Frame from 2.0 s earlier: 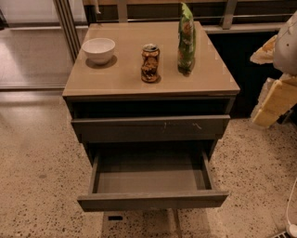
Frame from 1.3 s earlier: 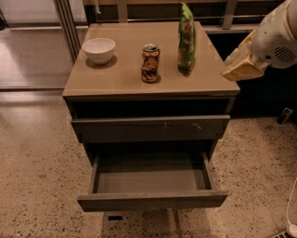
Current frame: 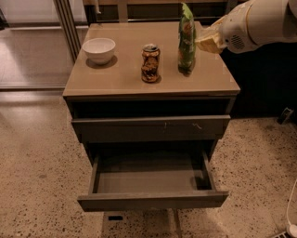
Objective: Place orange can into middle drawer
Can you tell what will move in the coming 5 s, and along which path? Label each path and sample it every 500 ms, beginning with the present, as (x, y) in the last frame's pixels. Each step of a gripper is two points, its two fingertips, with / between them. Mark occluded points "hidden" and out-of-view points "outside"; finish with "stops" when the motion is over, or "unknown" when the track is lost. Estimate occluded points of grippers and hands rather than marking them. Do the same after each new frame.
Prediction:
robot gripper: (196, 42)/(200, 33) (186, 48)/(194, 37) (171, 56)/(180, 46) (160, 66)/(174, 51) (150, 81)/(176, 51) (150, 81)/(176, 54) (145, 77)/(170, 52) (141, 72)/(161, 49) (138, 69)/(153, 51) (135, 66)/(146, 53) (135, 66)/(144, 54)

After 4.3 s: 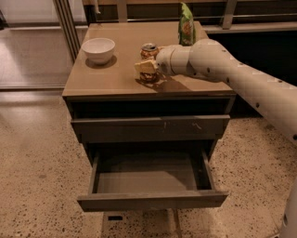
orange can: (149, 63) (148, 63) (148, 64) (151, 58) (148, 61) (147, 62) (148, 64) (152, 82) (151, 111) (152, 116) (154, 133)
robot gripper: (135, 67)/(147, 53) (135, 66)/(145, 54) (135, 67)/(144, 54) (138, 63)/(147, 47) (136, 68)/(144, 50) (135, 68)/(143, 51) (136, 72)/(144, 52) (138, 91)/(147, 69) (136, 119)/(146, 98) (138, 125)/(147, 103) (141, 142)/(149, 120)

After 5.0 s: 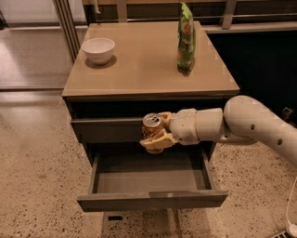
orange can: (154, 133) (152, 151) (151, 155) (151, 158) (153, 164) (155, 169) (155, 171) (154, 173) (151, 171) (148, 169) (148, 169)
robot gripper: (141, 142)/(149, 120) (140, 159)/(147, 139) (139, 164)/(146, 143) (141, 167)/(146, 146) (144, 172)/(149, 153) (147, 177)/(150, 159) (148, 179)/(150, 161) (146, 180)/(149, 163) (143, 178)/(146, 161) stops

